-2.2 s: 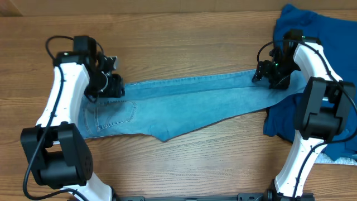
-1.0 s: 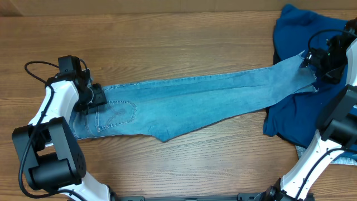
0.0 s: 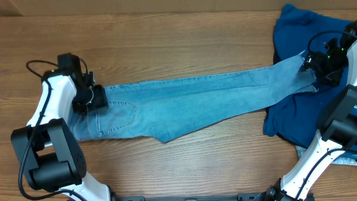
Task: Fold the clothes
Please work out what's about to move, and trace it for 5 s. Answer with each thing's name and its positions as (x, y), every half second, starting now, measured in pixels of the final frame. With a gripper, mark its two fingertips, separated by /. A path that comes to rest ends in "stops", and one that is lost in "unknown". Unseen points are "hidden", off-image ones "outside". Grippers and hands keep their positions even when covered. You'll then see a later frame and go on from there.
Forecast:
robot's left gripper: (94, 108)/(108, 104) (91, 112)/(104, 106) (98, 125)/(111, 119) (98, 125)/(111, 119) (99, 125)/(113, 119) (98, 126)/(113, 120) (94, 110)/(110, 104) (84, 100)/(103, 94) (73, 94)/(94, 90) (95, 96)/(110, 103) (105, 102)/(108, 103)
robot's right gripper: (301, 71)/(322, 82) (301, 71)/(322, 82) (298, 70)/(319, 82) (296, 78)/(304, 83) (318, 84)/(320, 85) (324, 80)/(329, 85) (262, 59)/(268, 61) (233, 75)/(241, 76) (231, 93)/(239, 93) stops

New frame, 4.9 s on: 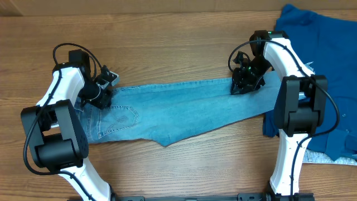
light blue jeans: (185, 107) (182, 106) (171, 102) (169, 101) (168, 103) (168, 106) (161, 106) (146, 103) (141, 103) (137, 105) (134, 106)
robot's left gripper: (104, 101)/(109, 104) (100, 93)/(100, 93) (89, 80)/(89, 80) (81, 88)/(90, 88) (98, 103)/(108, 102) (105, 121)/(114, 119) (93, 130)/(104, 126) (72, 123)/(86, 117) (45, 104)/(57, 99) (35, 130)/(46, 123) (30, 132)/(39, 124)
robot's right gripper: (231, 93)/(239, 94) (231, 93)/(239, 94) (231, 93)/(239, 94) (231, 87)/(241, 87) (261, 67)/(281, 72) (273, 87)/(292, 94) (275, 86)/(294, 94) (279, 68)/(301, 81) (283, 66)/(299, 76) (283, 67)/(299, 76) (280, 69)/(298, 80)

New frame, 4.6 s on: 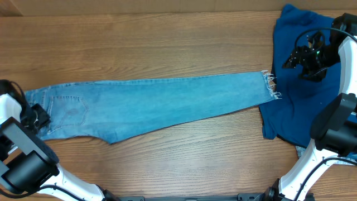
light blue jeans: (136, 105) (133, 106) (133, 106) (133, 106) (133, 106) (145, 102) (180, 98) (168, 100) (163, 101) stops
robot's left gripper: (33, 133)/(43, 126) (28, 124)/(36, 116) (74, 95)/(81, 91) (85, 92)/(93, 89) stops
robot's right gripper: (282, 67)/(299, 77) (277, 69)/(298, 81) (254, 84)/(276, 90) (248, 89)/(267, 94) (251, 93)/(257, 95) (273, 75)/(273, 75) (298, 69)/(298, 69) (213, 78)/(213, 78) (203, 83)/(203, 83) (187, 91)/(189, 90) (190, 87)/(201, 84)

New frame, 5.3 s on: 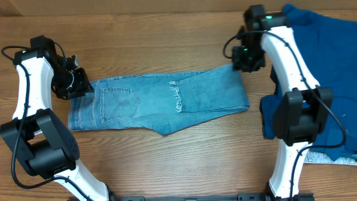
robot's left gripper: (85, 94)/(93, 90) (85, 93)/(93, 90) (85, 93)/(93, 90) (85, 94)/(93, 90) (84, 95)/(94, 90) (72, 100)/(87, 95) stops
robot's right gripper: (232, 71)/(241, 72) (229, 91)/(236, 92) (231, 85)/(248, 88) (234, 75)/(235, 75) (228, 88)/(235, 89) (227, 67)/(240, 67) (184, 93)/(204, 88) (176, 100)/(198, 91) (175, 103)/(195, 96) (177, 103)/(192, 99) (186, 102)/(190, 100)

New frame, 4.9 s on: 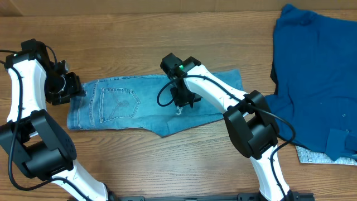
light blue jeans: (160, 102) (158, 101) (154, 102) (155, 102) (155, 102) (156, 102) (118, 97) (87, 88) (100, 78) (122, 74) (123, 73)
robot's left gripper: (70, 100)/(85, 94) (70, 100)/(85, 94) (70, 100)/(85, 94) (62, 103)/(80, 97) (72, 117)/(90, 108) (86, 110)/(88, 109) (39, 98)/(41, 97) outside (62, 52)/(65, 51) (98, 47)/(100, 46) (102, 49)/(104, 48)
robot's right gripper: (184, 103)/(192, 101) (178, 93)/(178, 93) (159, 101)/(171, 95) (209, 72)/(229, 70) (209, 73)/(228, 71) (210, 73)/(227, 71) (215, 54)/(231, 54) (255, 40)/(272, 44) (240, 40)/(256, 43) (223, 56)/(236, 58) (184, 73)/(194, 72)

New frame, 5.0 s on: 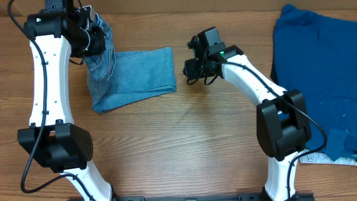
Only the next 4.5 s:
light blue jeans: (123, 73) (123, 73) (121, 74) (115, 76) (114, 82) (115, 85) (117, 88) (121, 87) stops
robot's left gripper: (102, 49)/(104, 48) (102, 49)/(104, 48) (102, 49)/(104, 48) (101, 49)/(104, 48) (115, 53)/(118, 52) (115, 69)/(120, 68) (119, 72)/(126, 71) stops
robot's right gripper: (184, 73)/(194, 72) (179, 70)/(179, 70) (170, 74)/(170, 74) (163, 95)/(163, 95) (148, 109)/(148, 109) (148, 109)/(148, 109) (148, 109)/(148, 109) (150, 87)/(167, 81) (141, 85)/(157, 82) (137, 94)/(150, 92)

